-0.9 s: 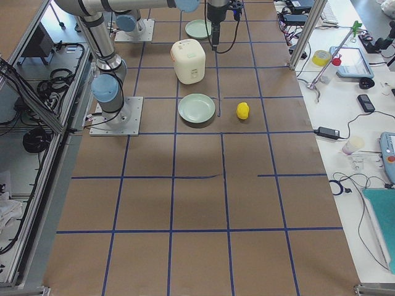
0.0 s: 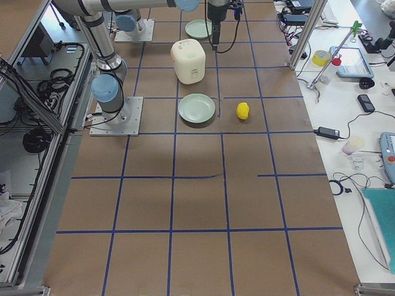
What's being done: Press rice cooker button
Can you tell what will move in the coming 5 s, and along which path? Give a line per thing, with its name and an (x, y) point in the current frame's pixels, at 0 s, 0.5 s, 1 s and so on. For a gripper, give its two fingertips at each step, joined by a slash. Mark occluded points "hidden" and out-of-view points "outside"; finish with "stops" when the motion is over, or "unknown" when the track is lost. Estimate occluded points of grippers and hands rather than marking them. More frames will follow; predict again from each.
black robot gripper: (214, 51)/(215, 49) (213, 50)/(213, 49) (212, 50)/(212, 49) (210, 51)/(211, 49) (207, 50)/(208, 48) (204, 49)/(205, 48) (199, 51)/(200, 49) (196, 53)/(196, 52) stops

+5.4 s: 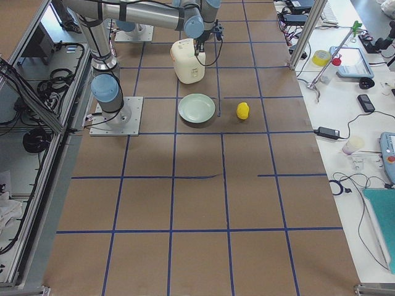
cream rice cooker lid: (188, 50) (188, 50) (188, 50) (188, 50) (188, 50) (186, 42) (184, 34) (182, 28) stops
black robot gripper: (196, 55)/(197, 54) (194, 54)/(195, 52) (193, 54)/(194, 53) (192, 55)/(193, 54) (191, 56)/(192, 55) (198, 51)/(199, 49) (206, 45)/(206, 43) (213, 42)/(214, 41) (220, 48)/(220, 47) (220, 52)/(220, 51) (218, 53)/(218, 52)

